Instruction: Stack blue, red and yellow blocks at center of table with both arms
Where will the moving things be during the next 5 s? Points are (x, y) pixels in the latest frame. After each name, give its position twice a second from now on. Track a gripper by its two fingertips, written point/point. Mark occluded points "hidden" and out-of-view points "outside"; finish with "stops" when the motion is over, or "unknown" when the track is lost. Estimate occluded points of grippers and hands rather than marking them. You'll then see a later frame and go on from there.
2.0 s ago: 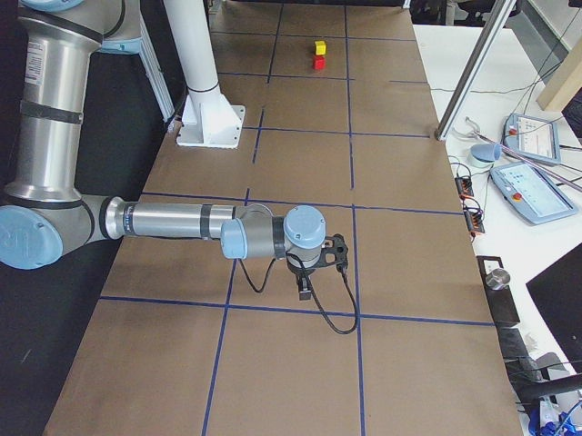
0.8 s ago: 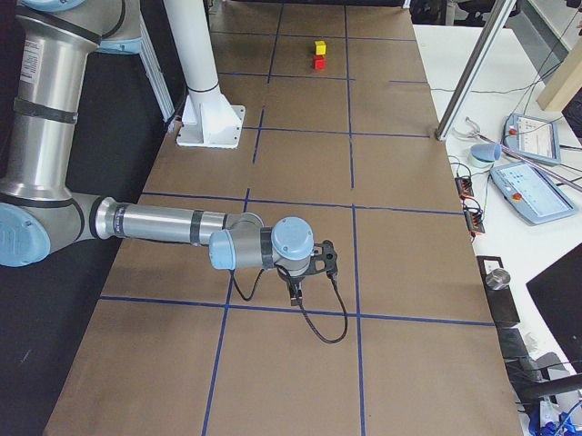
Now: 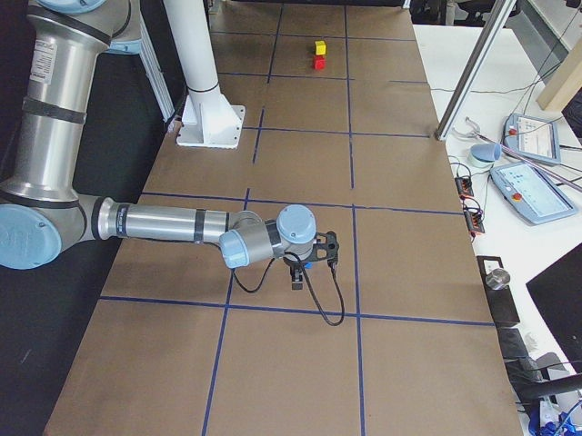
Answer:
blue block: (307, 258) (307, 258) (307, 258) (308, 255) (309, 250) (316, 205) (326, 140) (323, 132) (320, 126) stops
robot's right gripper: (296, 253)/(297, 283) (305, 240)/(301, 266) (303, 237)/(300, 261) (303, 246)/(300, 269) (304, 249)/(302, 266) (317, 192)/(317, 205) (323, 135)/(322, 145) (322, 121)/(320, 130) (320, 123)/(318, 132) stops

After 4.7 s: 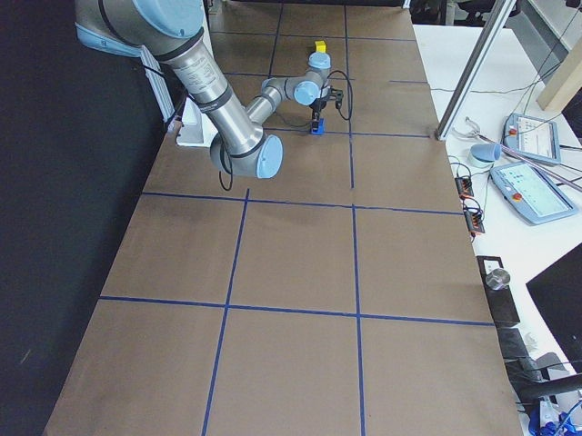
red block: hidden hidden hidden hidden hidden (318, 63) (318, 63) (321, 64) (326, 66) (324, 82) (322, 98)
robot's left gripper: outside outside (315, 2)/(313, 8) (318, 31)/(320, 37) (316, 48)/(320, 55) (315, 52)/(319, 60) (318, 54)/(322, 62) (320, 57)/(323, 62) (327, 63)/(329, 68) (323, 93)/(324, 99) (323, 106)/(323, 113)
robot's right gripper: (316, 123)/(315, 131) (319, 114)/(318, 128) (333, 116)/(332, 135) (342, 160)/(344, 182) (341, 173)/(344, 196) (341, 174)/(344, 197) (341, 174)/(343, 197) (342, 174)/(344, 196) (343, 173)/(346, 196) (343, 183)/(344, 206) (338, 186)/(339, 210)

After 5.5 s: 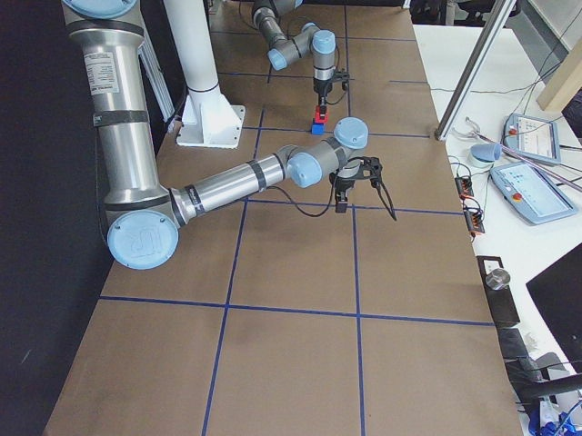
robot's left gripper: (324, 109)/(324, 116) (323, 111)/(323, 118) (323, 111)/(323, 118) (321, 112)/(321, 120) (322, 109)/(321, 120) (323, 98)/(322, 110) (329, 69)/(326, 80) (331, 44)/(327, 55) (324, 30)/(324, 40) stops

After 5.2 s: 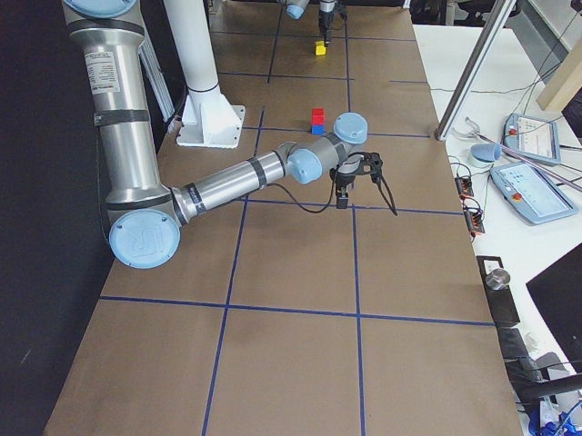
yellow block: (320, 47) (320, 47) (321, 48) (323, 50) (324, 57) (321, 74) (318, 91) (318, 99) (319, 103) stops
robot's left gripper: (323, 34)/(327, 43) (322, 35)/(326, 44) (321, 36)/(325, 45) (323, 41)/(325, 46) (328, 48)/(331, 52) (323, 63)/(326, 67) (320, 82)/(321, 88) (324, 98)/(325, 105) stops

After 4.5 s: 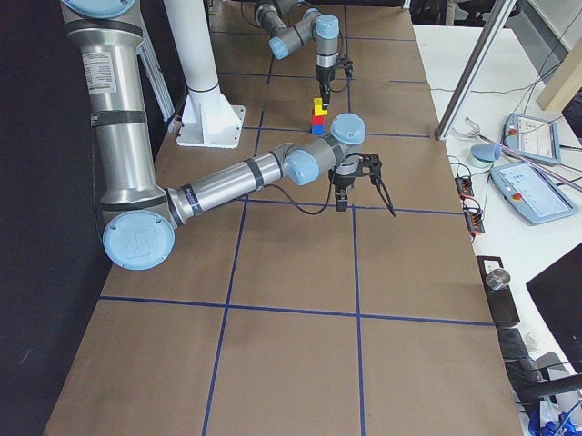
robot's left gripper: (325, 99)/(326, 107) (324, 100)/(326, 107) (323, 99)/(324, 106) (320, 101)/(321, 109) (319, 99)/(320, 110) (323, 91)/(325, 103) (330, 68)/(329, 79) (335, 41)/(329, 52) (335, 14)/(329, 23) outside/(325, 5) outside/(322, 2)
robot's right gripper: (338, 185)/(340, 209) (338, 186)/(339, 210) (338, 186)/(339, 210) (338, 187)/(339, 210) (338, 187)/(339, 210) (338, 186)/(339, 210) (340, 187)/(341, 212) (347, 205)/(350, 232) (325, 243)/(330, 273) (305, 259)/(310, 291) (300, 263)/(305, 294)

